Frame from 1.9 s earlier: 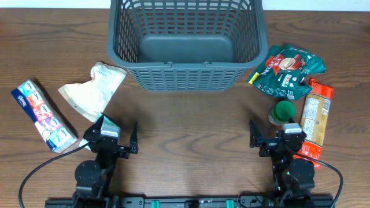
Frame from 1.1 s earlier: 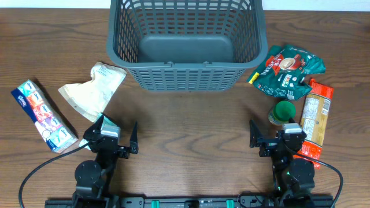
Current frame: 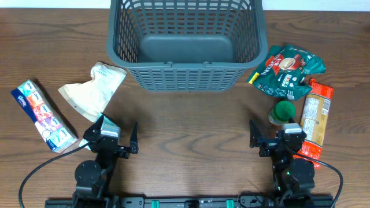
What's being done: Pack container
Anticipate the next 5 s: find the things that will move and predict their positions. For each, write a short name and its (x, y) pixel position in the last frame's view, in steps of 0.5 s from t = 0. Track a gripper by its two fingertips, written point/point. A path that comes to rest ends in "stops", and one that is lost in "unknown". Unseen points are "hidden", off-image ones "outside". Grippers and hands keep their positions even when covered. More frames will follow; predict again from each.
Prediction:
robot's right gripper: (256, 121)/(286, 119) (256, 121)/(286, 119) (256, 119)/(284, 119) (264, 116)/(296, 120) (271, 85)/(304, 92) (299, 92)/(329, 110) (285, 100)/(311, 115) (269, 109)/(293, 122) (271, 114)/(289, 123) (272, 115)/(287, 123) (274, 115)/(289, 123)

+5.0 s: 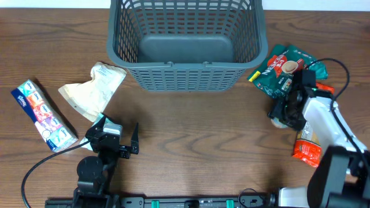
green-lidded jar: (283, 117) hidden (290, 14) (234, 12) hidden hidden hidden hidden hidden hidden (224, 61)
robot's right gripper: (274, 115)/(289, 123) (283, 91)/(300, 98) (280, 28)/(303, 28) (213, 21)/(231, 12) (217, 55)/(232, 47) (217, 59)/(231, 52) (216, 67)/(229, 60) (213, 68)/(231, 59) (210, 69)/(233, 58) (207, 28)/(235, 17) (331, 16)/(366, 37)

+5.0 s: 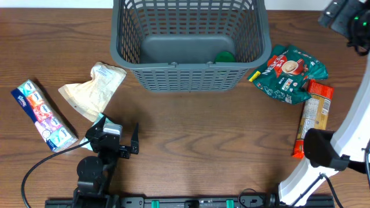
green Nescafe coffee bag: (287, 74) (287, 74) (286, 74) (282, 75) (279, 71) (277, 37) (257, 22) (210, 35) (173, 46) (176, 47) (179, 48)
robot's right gripper: (331, 16)/(366, 37) (297, 56)/(324, 72) (277, 73)/(299, 88) (285, 81)/(286, 83) (285, 86)/(288, 87) (316, 34)/(320, 35) (240, 13)/(244, 10) (200, 38)/(203, 35) (184, 55)/(186, 52) (178, 64)/(194, 41) (242, 0)/outside

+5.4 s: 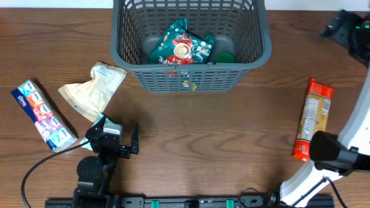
orange spaghetti packet: (313, 122) (313, 122) (313, 122) (313, 122) (313, 116) (311, 87) (304, 32) (254, 3) (198, 7) (184, 23) (184, 35)
robot's right gripper: (333, 36)/(365, 58) (319, 85)/(348, 104) (306, 110)/(333, 124) (304, 117)/(328, 133) (310, 120)/(316, 124) (308, 97)/(308, 97) (299, 21)/(299, 21) outside (196, 7)/(196, 7) (186, 29)/(186, 29) (184, 45)/(190, 24)

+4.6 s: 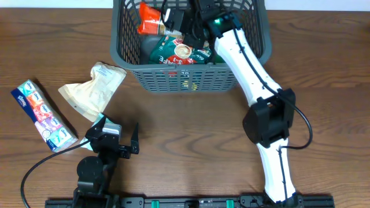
orange spaghetti packet: (184, 27) (184, 38) stops
beige pouch: (94, 91) (94, 91) (94, 91) (94, 91) (94, 91) (94, 91) (94, 90) (95, 90) (94, 86) (89, 63) (129, 27)
robot's left gripper: (105, 118)/(134, 126) (105, 118)/(134, 126) (105, 118)/(134, 126) (74, 116)/(109, 118) (46, 78)/(86, 78) (65, 58)/(95, 68) (81, 69)/(104, 78) (91, 79)/(112, 87) (101, 83)/(103, 84) (74, 50)/(78, 51) outside/(119, 4)
robot's right gripper: (187, 33)/(187, 33) (183, 48)/(191, 22) (181, 40)/(196, 15) outside (317, 31)/(357, 39) (311, 34)/(349, 41) (311, 30)/(349, 37) (311, 31)/(348, 39) (312, 31)/(350, 39) (314, 32)/(352, 40) (314, 32)/(353, 40)

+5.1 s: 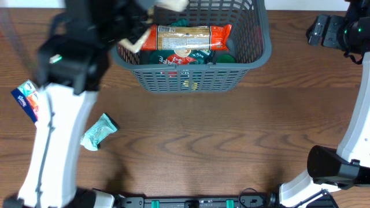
beige pouch: (151, 22) (176, 34) (172, 55) (168, 56) (168, 58) stops
small teal packet: (98, 132) hidden hidden (98, 132) (98, 132) (98, 132) (98, 132) (98, 132) (99, 132) (86, 86) (84, 18)
robot's left gripper: outside/(140, 1) (175, 20)/(178, 24) (168, 40)/(178, 62) (151, 6)/(169, 36) (37, 46)/(81, 52) (57, 104)/(78, 78) (99, 129)/(89, 104) (107, 138)/(97, 120) (102, 130)/(102, 128) (83, 71)/(84, 69) (81, 4)/(84, 5)
robot's right gripper: (314, 33)/(352, 40) (312, 39)/(351, 46) (313, 37)/(352, 44) (313, 37)/(352, 44) (313, 37)/(352, 44) (313, 37)/(352, 44) (313, 37)/(352, 44) (312, 41)/(351, 49) stops

